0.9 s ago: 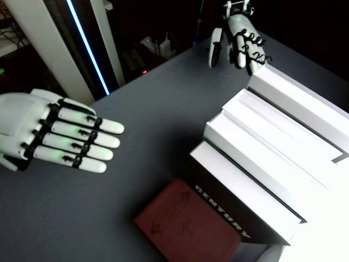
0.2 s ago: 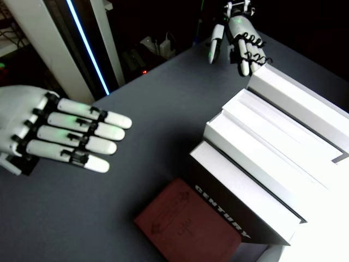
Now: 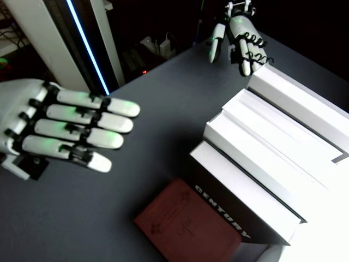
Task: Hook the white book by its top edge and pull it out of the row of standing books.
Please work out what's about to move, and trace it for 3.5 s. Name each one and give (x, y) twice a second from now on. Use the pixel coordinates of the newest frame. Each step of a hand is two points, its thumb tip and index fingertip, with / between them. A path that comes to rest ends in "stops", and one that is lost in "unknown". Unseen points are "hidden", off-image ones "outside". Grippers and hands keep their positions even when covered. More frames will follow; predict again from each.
white book: (248, 177) (248, 177) (248, 177) (236, 158) (217, 141) (196, 133) (184, 132) (178, 132)
left robot hand: (105, 113)/(139, 110) (176, 113)/(223, 102) (191, 112)/(239, 113) (169, 98)/(214, 100) (141, 84)/(180, 92) (116, 78)/(148, 97) (109, 87)/(137, 104) (105, 93)/(131, 109)
right robot hand: (211, 62)/(246, 75) (213, 64)/(246, 76) (215, 64)/(249, 77) (215, 64)/(249, 75) (216, 64)/(250, 73) (217, 63)/(252, 71) stops

